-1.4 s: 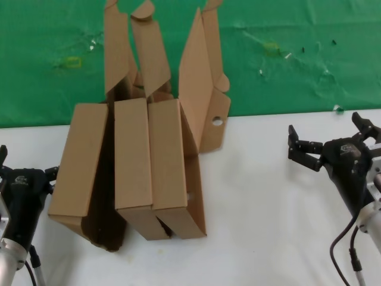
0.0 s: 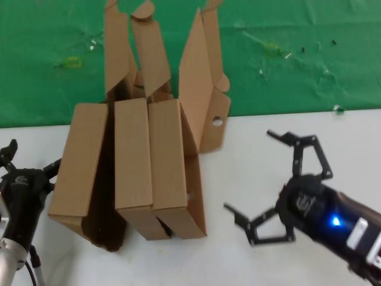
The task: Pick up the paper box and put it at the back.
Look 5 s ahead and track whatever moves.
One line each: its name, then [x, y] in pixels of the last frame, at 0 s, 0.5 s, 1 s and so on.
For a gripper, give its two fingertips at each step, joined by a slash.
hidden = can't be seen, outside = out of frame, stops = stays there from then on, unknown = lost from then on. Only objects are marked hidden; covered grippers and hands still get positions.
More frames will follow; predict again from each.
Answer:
open brown cardboard box: [187, 133] [187, 133] [187, 133] [187, 133] [188, 137] [220, 111] [301, 42] [281, 52] [299, 39] [275, 45] [261, 48]
robot's left gripper: [15, 146]/[70, 145] [27, 142]/[60, 142] [39, 140]/[50, 140] [42, 140]/[47, 140] stops
robot's right gripper: [232, 201]/[274, 133] [210, 247]/[230, 172] [197, 251]/[210, 187] [195, 245]/[202, 202] [192, 238]/[194, 221] [213, 211]/[214, 205] [301, 117]/[303, 112] [295, 116]/[295, 112] [300, 95]/[300, 91] [280, 100]/[280, 96] [265, 104]/[265, 100]

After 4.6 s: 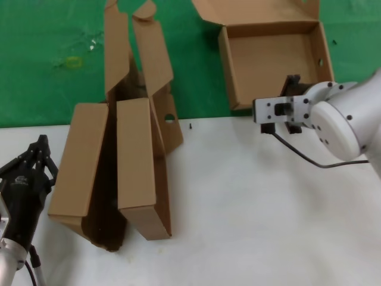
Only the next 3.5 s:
open brown cardboard box: [270, 46] [258, 49] [251, 50] stops
robot's left gripper: [43, 140]/[47, 140] [43, 140]/[47, 140] [43, 140]/[47, 140] [43, 140]/[47, 140] [43, 140]/[47, 140] [41, 140]/[48, 140] [34, 141]/[55, 141] [19, 145]/[67, 144]
robot's right gripper: [276, 101]/[276, 97] [263, 104]/[263, 100] [256, 97]/[256, 89] [241, 95]/[245, 74] [235, 36]/outside [215, 58]/outside [205, 75]/[250, 17] [218, 84]/[272, 37]

